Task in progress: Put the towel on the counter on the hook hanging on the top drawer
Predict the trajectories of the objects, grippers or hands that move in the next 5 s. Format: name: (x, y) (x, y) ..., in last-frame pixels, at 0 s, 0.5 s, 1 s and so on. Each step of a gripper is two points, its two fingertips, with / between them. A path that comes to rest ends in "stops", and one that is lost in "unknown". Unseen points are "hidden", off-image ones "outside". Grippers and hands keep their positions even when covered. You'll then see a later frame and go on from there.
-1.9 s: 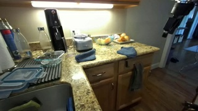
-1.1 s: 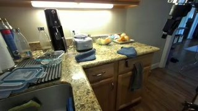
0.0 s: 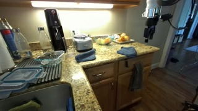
blue pot holder towel: (127, 52) (127, 52) (127, 52) (127, 52) (127, 52) (127, 52) (127, 52) (127, 52) (128, 52) (129, 50) (131, 47)
gripper: (150, 39)/(146, 42) (146, 41)/(142, 44) (143, 42)/(139, 45) (137, 43)/(134, 46) (134, 46)/(130, 49) (131, 46)/(128, 49) (130, 46)/(127, 49) (129, 48)/(127, 50) (128, 49)/(128, 49) (128, 45)/(128, 45) (130, 40)/(130, 40)

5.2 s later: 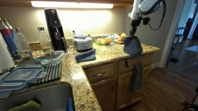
blue pot holder towel: (133, 46) (136, 46) (138, 46) (138, 46) (141, 46) (147, 53) (150, 63) (148, 68) (146, 70) (144, 74) (142, 75)
gripper: (132, 39)/(131, 39) (134, 38)/(134, 38) (135, 38)/(135, 38) (135, 38)/(135, 38) (138, 36)/(138, 37) (143, 43)/(143, 43) (146, 55)/(146, 55) (143, 59)/(144, 60) (143, 60)/(143, 60) (143, 66)/(143, 67) (139, 67)/(139, 67)

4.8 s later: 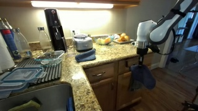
blue pot holder towel: (143, 76) (141, 74) (140, 72) (139, 74) (138, 76) (138, 78) (138, 79) (136, 80) (130, 80) (126, 80) (127, 80)
gripper: (140, 67)/(140, 68) (138, 65)/(138, 66) (137, 64)/(137, 65) (136, 66)/(136, 67) (135, 68)/(135, 69) (135, 70)/(135, 71) (135, 73)/(135, 73) (136, 74)/(136, 74) (136, 72)/(135, 75) (135, 69)/(134, 75) (133, 68)/(132, 73)

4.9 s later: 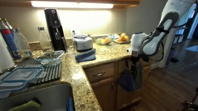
gripper: (133, 68)/(132, 74) (133, 66)/(131, 71) (133, 64)/(132, 69) (133, 64)/(132, 69) (133, 64)/(132, 69) (133, 64)/(132, 69) (134, 65)/(133, 70) (134, 65)/(134, 71) (134, 66)/(133, 72) (134, 70)/(133, 75) (132, 67)/(130, 72)

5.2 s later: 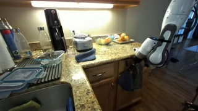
blue pot holder towel: (126, 80) (126, 80) (126, 80) (127, 80) (129, 79) (130, 79) (131, 79) stops
gripper: (131, 66)/(128, 71) (131, 71)/(129, 75) (130, 71)/(128, 75) (129, 74)/(129, 75) (129, 74)/(128, 74) (130, 74)/(130, 74) (132, 72)/(132, 72) (133, 71)/(133, 72) (132, 71)/(132, 71) stops

